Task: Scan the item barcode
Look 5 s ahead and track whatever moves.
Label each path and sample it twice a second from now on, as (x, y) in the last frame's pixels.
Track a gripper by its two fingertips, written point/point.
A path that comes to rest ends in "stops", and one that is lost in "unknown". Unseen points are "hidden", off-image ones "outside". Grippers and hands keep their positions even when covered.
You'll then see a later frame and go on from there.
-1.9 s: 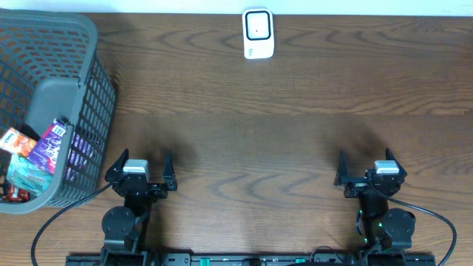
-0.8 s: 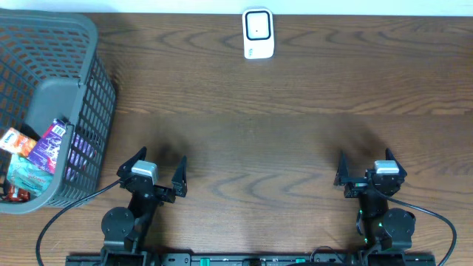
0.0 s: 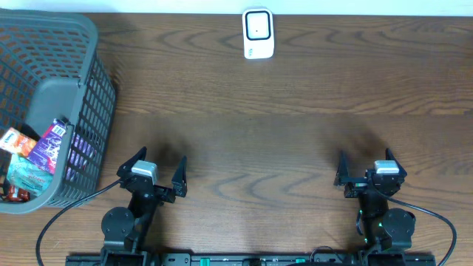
purple and red packet: (60, 150) (60, 150) (60, 150) (60, 150) (60, 150) (60, 150) (60, 150) (60, 150) (60, 150) (61, 149) (53, 130)
robot's left gripper: (147, 148)/(184, 157) (147, 148)/(184, 157) (147, 148)/(184, 157) (166, 143)/(198, 167) (142, 140)/(189, 176) (21, 60)/(88, 52) outside/(5, 80) outside/(29, 98) (44, 136)/(68, 114) (54, 152)/(76, 134) (62, 143)/(63, 141)

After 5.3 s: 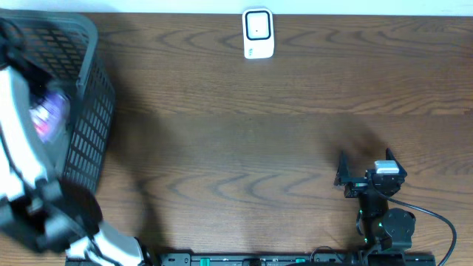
purple and red packet: (46, 115) (75, 55) (201, 47) (255, 102) (266, 116) stops
small orange packet: hidden (39, 122) hidden (56, 113) (56, 113) (56, 113) (56, 113) (57, 112) (52, 102) (68, 72) (138, 45)
robot's left gripper: (25, 92)/(27, 91) (26, 23)/(28, 21) (213, 39)/(215, 39) (254, 95)/(271, 98) (198, 49)/(231, 45) outside/(15, 72) (20, 136)/(39, 109) (47, 126)/(61, 104) (59, 114)/(60, 112) outside (155, 46)/(156, 46)

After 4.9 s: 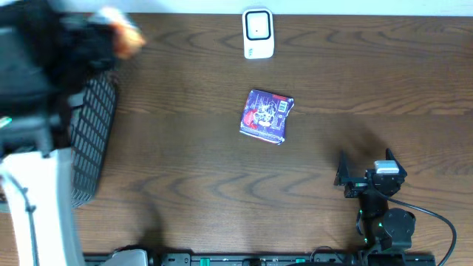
small orange packet: (120, 33) (209, 93) (218, 124) stops
teal packet: hidden (32, 172) (32, 172) (32, 172) (32, 172) (32, 172) (32, 172) (32, 172) (32, 172) (36, 167) (74, 121)
robot's left gripper: (121, 32)/(122, 32) (204, 87)/(205, 87) (216, 113)/(235, 113) (114, 59)/(149, 47) outside/(12, 86) (7, 155)/(26, 113) (1, 154)/(19, 112) (12, 166)/(32, 131) (32, 183)/(50, 156) (42, 177)/(44, 176) (14, 108)/(15, 105)

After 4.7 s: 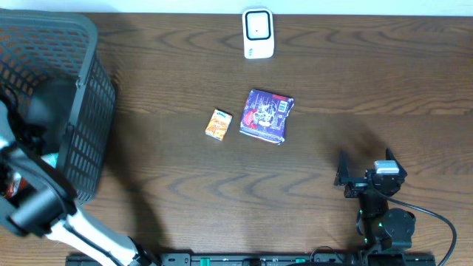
teal packet: (38, 164) (98, 93) (160, 45) (206, 81) (214, 98) stops
robot's left gripper: (37, 164)/(38, 162) (24, 62)/(25, 60) (172, 50)/(174, 50) (205, 90)/(215, 90) (196, 96)/(216, 96) (23, 73)/(54, 56) (10, 136)/(39, 121) (21, 145)/(51, 137) (25, 149)/(52, 145) (16, 148)/(44, 146) (12, 156)/(39, 151)

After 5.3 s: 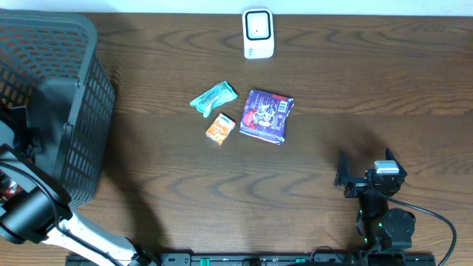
red snack bar: (21, 168) (24, 137) (67, 84) (160, 73) (213, 111) (227, 118) stops
robot's left gripper: (27, 151)/(29, 151) (26, 126)/(29, 126) (46, 49)/(49, 49) (183, 55)/(185, 55) (220, 90)/(228, 88) (192, 100)/(226, 89) (147, 138)/(184, 124) stops
robot's right gripper: (342, 151)/(384, 149) (342, 151)/(384, 149) (342, 151)/(384, 149) (342, 151)/(384, 149) (342, 151)/(384, 149) (342, 151)/(384, 149) (344, 148)/(387, 145) (322, 176)/(355, 145) (326, 134)/(366, 116) (296, 125)/(319, 122) (281, 126)/(303, 133)

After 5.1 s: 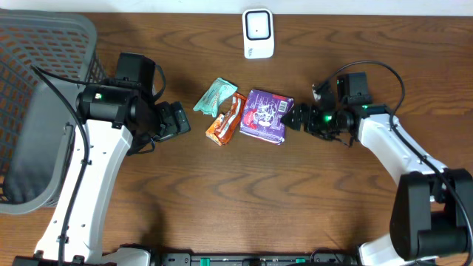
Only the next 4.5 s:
purple and red packet: (266, 116) (265, 117) (297, 110) (318, 114) (311, 120) (300, 121) (290, 122) (278, 97) (267, 55) (268, 21)
robot's right gripper: (281, 119)/(303, 127) (267, 124)/(277, 129) (299, 120)/(299, 120) (342, 120)/(342, 120) (276, 121)/(299, 118) (303, 90)/(334, 90) (295, 122)/(311, 125) (287, 115)/(287, 115) (280, 30)/(280, 30) (274, 31)/(274, 31)

